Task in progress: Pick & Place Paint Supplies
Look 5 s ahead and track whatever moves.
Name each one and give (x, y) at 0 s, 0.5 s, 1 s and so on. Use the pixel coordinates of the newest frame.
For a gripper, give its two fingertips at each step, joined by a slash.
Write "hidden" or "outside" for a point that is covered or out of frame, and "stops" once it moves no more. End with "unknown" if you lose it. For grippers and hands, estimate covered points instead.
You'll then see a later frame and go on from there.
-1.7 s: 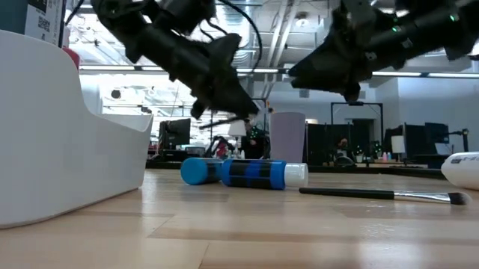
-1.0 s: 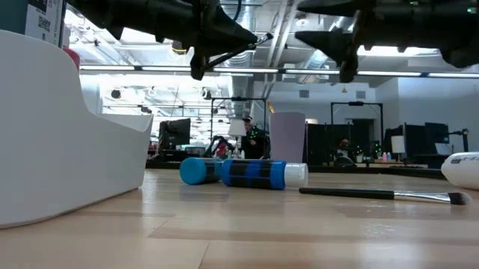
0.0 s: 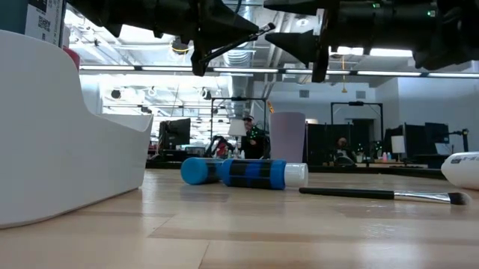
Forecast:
thin black paintbrush: (238, 43) (238, 43) (238, 46) (238, 51) (259, 69) (287, 87) (293, 110) hidden hidden hidden hidden
robot's left gripper: (258, 36)/(258, 36) (258, 36)/(258, 35) (258, 37)/(258, 36) (255, 45)/(256, 35) (240, 43)/(244, 6) (239, 46)/(244, 13) (238, 49)/(245, 22) (232, 86)/(243, 70) (240, 126)/(254, 118) (242, 157)/(257, 155) (241, 165)/(257, 166)
robot's right gripper: (264, 8)/(265, 37) (261, 14)/(263, 34) (261, 29)/(261, 32) (261, 31)/(261, 31) (273, 48)/(273, 48) (298, 61)/(298, 61) (293, 93)/(293, 93) (288, 90)/(294, 92) (278, 67)/(288, 72) (290, 22)/(296, 33) (292, 19)/(297, 28)

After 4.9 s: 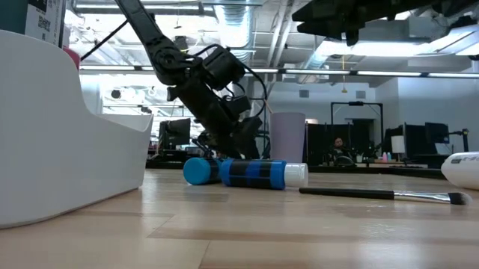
light blue paint bottle: (207, 170) (207, 170) (207, 170) (207, 170) (200, 171) (193, 171) (190, 171) stops
lavender cup: (287, 143) (287, 143) (287, 143) (293, 143) (302, 143) stops
robot's left gripper: (240, 161)/(257, 162) (242, 176)/(257, 178) (238, 188)/(239, 189) (242, 198)/(243, 198) (232, 199)/(232, 199) (223, 201)/(223, 201) (234, 195)/(234, 195) (240, 189)/(240, 189) (246, 185)/(246, 185) (251, 181)/(251, 181) (252, 179)/(252, 179)
robot's right gripper: (292, 19)/(297, 28) (292, 19)/(297, 28) (291, 18)/(296, 27) (296, 43)/(300, 49) (298, 80)/(299, 83) (299, 132)/(300, 130) (285, 158)/(286, 154) (273, 177)/(275, 170) (271, 182)/(271, 177) (267, 179)/(267, 175) (270, 183)/(270, 181)

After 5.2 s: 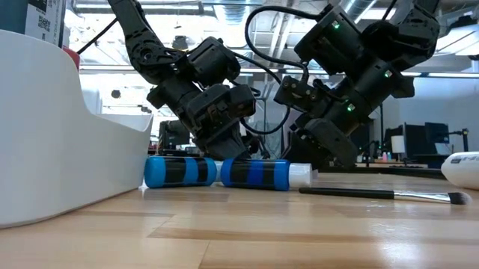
thin black paintbrush: hidden hidden (253, 161) (251, 156) (248, 151) (246, 146) (246, 46) hidden hidden hidden hidden
robot's left gripper: (252, 179)/(252, 178) (257, 180)/(256, 178) (253, 184)/(253, 183) (252, 185)/(252, 185) (252, 166)/(252, 166) (233, 165)/(233, 165) (246, 66)/(246, 65) (247, 4)/(247, 4) (247, 12)/(246, 11) stops
robot's right gripper: (270, 183)/(270, 183) (278, 181)/(278, 181) (276, 165)/(276, 165) (285, 165)/(285, 165) (279, 159)/(281, 158) (269, 80)/(273, 80) outside outside outside/(260, 8) outside/(253, 9) outside/(246, 7)

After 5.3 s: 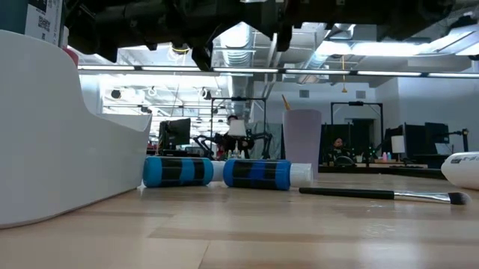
thin black paintbrush: hidden hidden hidden (235, 44) (277, 63) (307, 89) hidden hidden hidden hidden hidden
robot's left gripper: (245, 15)/(245, 14) (242, 22)/(242, 21) (243, 20)/(242, 17) (243, 69)/(245, 46) (242, 78)/(244, 44) (242, 79)/(245, 46) (242, 80)/(245, 47) (241, 81)/(245, 48) (241, 82)/(244, 50) (243, 79)/(238, 49) (248, 83)/(246, 62)
robot's right gripper: outside/(226, 9) outside/(229, 6) outside/(227, 1) (239, 23)/(239, 24) (277, 50)/(278, 50) (313, 66)/(314, 67) (306, 102)/(306, 102) (301, 101)/(309, 102) (297, 94)/(306, 96) (290, 35)/(295, 41) (312, 36)/(315, 46)

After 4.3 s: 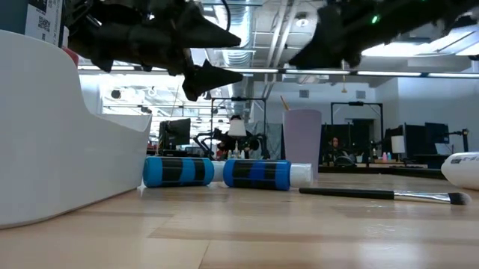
white plastic bottle: (463, 170) (463, 170) (463, 170) (463, 170) (463, 170) (463, 170) (455, 170) (437, 154) (404, 120) (326, 46) (282, 49)
robot's left gripper: (242, 80)/(240, 47) (247, 90)/(245, 70) (246, 56)/(243, 32) (243, 38)/(234, 6) (237, 22)/outside (233, 13)/outside (232, 8)/outside (232, 6)/outside (234, 16)/outside (239, 25)/outside (235, 26)/outside
robot's right gripper: (289, 63)/(296, 66) (302, 18)/(304, 26) (336, 41)/(334, 59) (432, 109)/(440, 120) outside outside outside outside (395, 131)/(400, 140) (294, 37)/(296, 56) (239, 41)/(246, 60)

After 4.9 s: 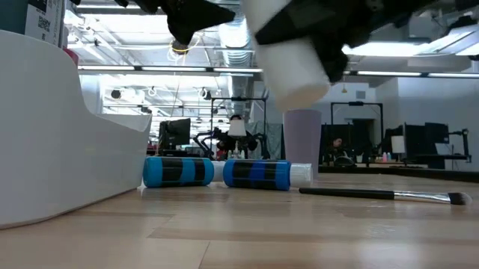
white plastic bottle: (285, 49) (267, 47) (249, 44) (231, 42) (185, 29) (151, 30) (134, 54) (127, 69) (126, 77) stops
robot's left gripper: (235, 24)/outside (235, 13)/outside (236, 8)/outside outside outside outside (164, 15)/outside (151, 52)/(145, 34) (151, 67)/(148, 51) (146, 72)/(140, 57) (143, 76)/(137, 61)
robot's right gripper: (255, 41)/(259, 62) (205, 17)/(216, 39) (201, 34)/(212, 53) (198, 27)/(212, 50) (206, 1)/(219, 31) (224, 30)/(232, 50) (232, 34)/(238, 54) stops

